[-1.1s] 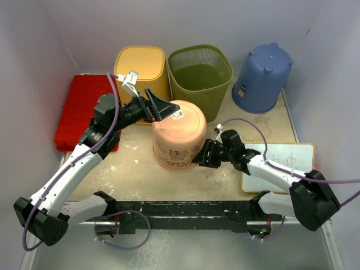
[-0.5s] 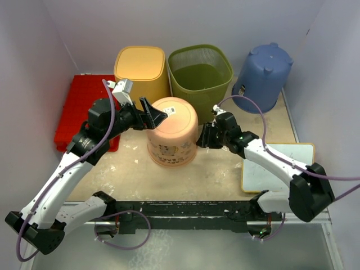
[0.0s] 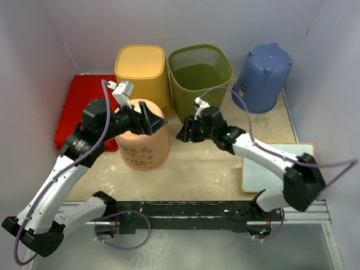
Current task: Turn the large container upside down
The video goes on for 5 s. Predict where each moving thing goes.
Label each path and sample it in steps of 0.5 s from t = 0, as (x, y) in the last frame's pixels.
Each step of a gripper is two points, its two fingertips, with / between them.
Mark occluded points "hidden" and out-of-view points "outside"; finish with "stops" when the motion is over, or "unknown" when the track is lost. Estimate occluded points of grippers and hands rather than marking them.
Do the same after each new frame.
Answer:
green mesh basket: (200, 84) (200, 84) (200, 84) (200, 85) (205, 90) (202, 116) (187, 137) (177, 145) stops
peach printed bucket: (142, 134) (139, 133) (139, 123) (146, 113) (146, 113) (143, 113) (141, 112) stops
yellow bin: (143, 82) (143, 81) (144, 75) (147, 66) stops
robot's left gripper: (152, 118)/(166, 121) (167, 154)/(181, 162) (140, 139)/(158, 140) (144, 124)/(162, 125) (142, 121)/(159, 123) (147, 121)/(164, 122) (139, 114)/(156, 115) (139, 117)/(156, 117) (134, 129)/(151, 129) (128, 157)/(143, 155) (136, 170)/(148, 168)
robot's right gripper: (177, 136)/(186, 136) (232, 115)/(253, 118) (218, 106)/(239, 105) (184, 83)/(201, 73) (183, 88)/(183, 88) (204, 102)/(204, 102) (193, 130)/(193, 130) (206, 131)/(213, 129) (208, 130)/(218, 128) (200, 116)/(210, 113) (199, 113)/(209, 111)

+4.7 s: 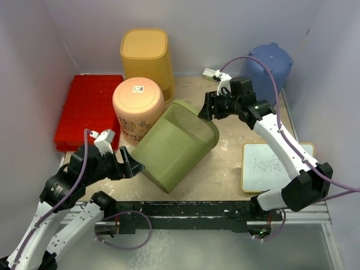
green mesh basket: (174, 146) (178, 144) (182, 139) (184, 133) (187, 131) (190, 132) (197, 138) (211, 129) (226, 112) (228, 108) (228, 108)
robot's left gripper: (130, 167)/(144, 166) (140, 170)/(152, 166) (150, 158)/(159, 153) (155, 142)/(164, 138) (166, 112)/(172, 113) (191, 111)/(199, 111) (169, 120)/(180, 128) (182, 146)/(190, 152) (189, 110)/(204, 111) (120, 108)/(141, 101) (104, 124)/(125, 116)
robot's right gripper: (200, 115)/(210, 112) (199, 114)/(209, 111) (200, 114)/(211, 112) (207, 110)/(219, 107) (210, 111)/(223, 109) (222, 121)/(236, 120) (248, 117)/(268, 122) (259, 120)/(278, 130) (276, 118)/(294, 132) (265, 116)/(287, 126) (262, 113)/(284, 122)

